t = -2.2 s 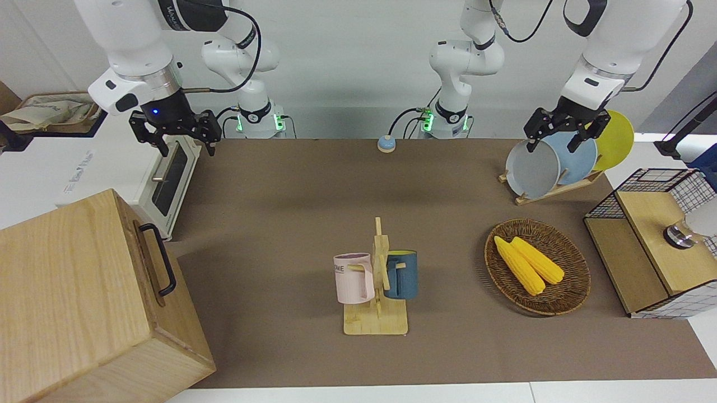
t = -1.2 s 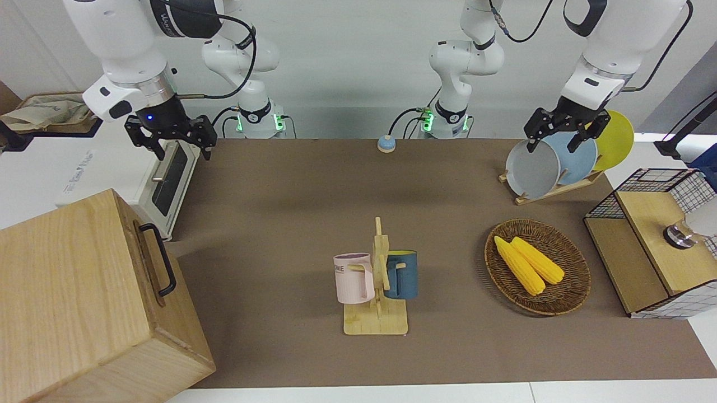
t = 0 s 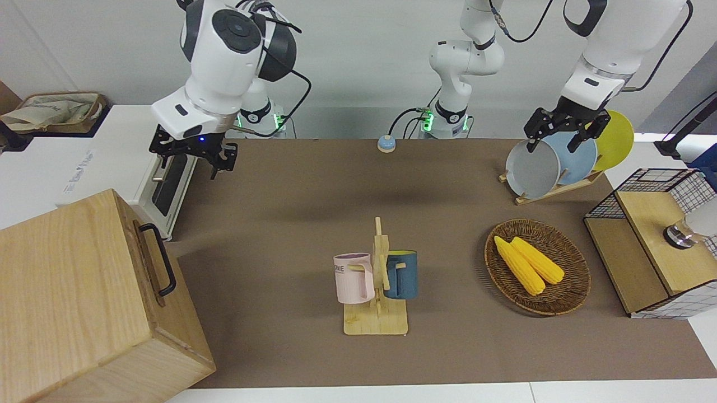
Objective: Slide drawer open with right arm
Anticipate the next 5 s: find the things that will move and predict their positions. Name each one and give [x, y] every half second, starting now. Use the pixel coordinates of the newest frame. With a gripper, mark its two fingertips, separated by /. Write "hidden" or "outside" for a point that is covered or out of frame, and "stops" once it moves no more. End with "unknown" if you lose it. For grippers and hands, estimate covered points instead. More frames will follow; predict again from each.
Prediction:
robot's right gripper: [166, 165]/[211, 175] [181, 179]/[220, 194] [174, 196]/[206, 213] [166, 222]/[194, 237] [153, 244]/[178, 258] [156, 255]/[173, 267] [149, 261]/[162, 270] [160, 259]/[166, 263] stops

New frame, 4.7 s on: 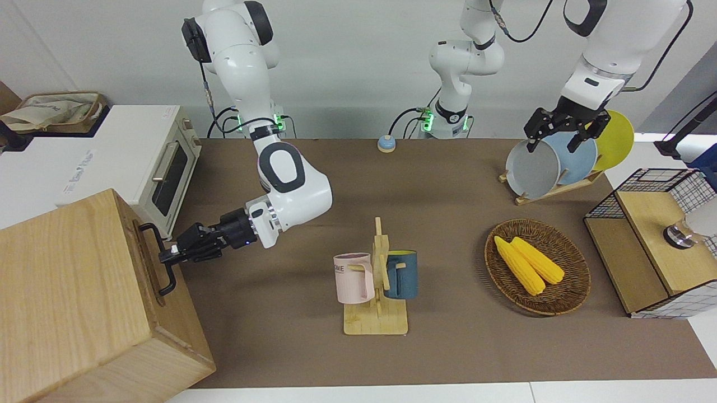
wooden drawer with black handle: [92, 297] [104, 290] [132, 277] [160, 265] [185, 254] [201, 246] [209, 243] stops
small green box: hidden hidden hidden [166, 250] [193, 237] [211, 229] [220, 224] stops
robot's right gripper: [160, 260]/[165, 263] [171, 254]/[176, 257] [200, 240]/[203, 243] [234, 224]/[237, 227] [258, 212]/[260, 216] [277, 202]/[278, 206] [286, 197]/[287, 201] [290, 188]/[291, 195] [296, 170]/[301, 193] [296, 167]/[310, 188] [280, 167]/[310, 183]

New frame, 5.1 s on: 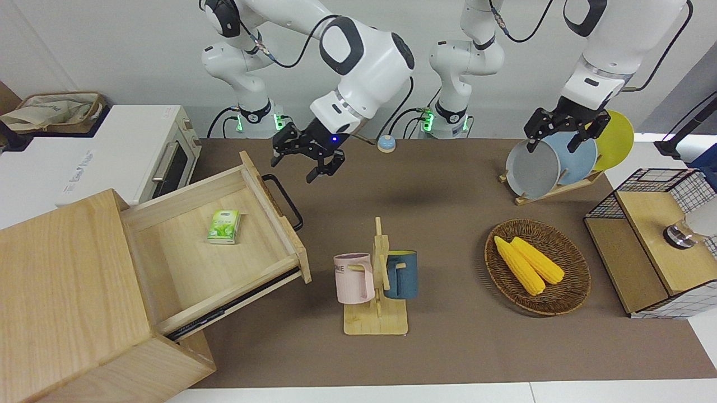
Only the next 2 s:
robot's right gripper: [273, 164]/[307, 179] [249, 152]/[290, 163] [216, 147]/[259, 153] [182, 151]/[224, 152] [176, 156]/[218, 156]

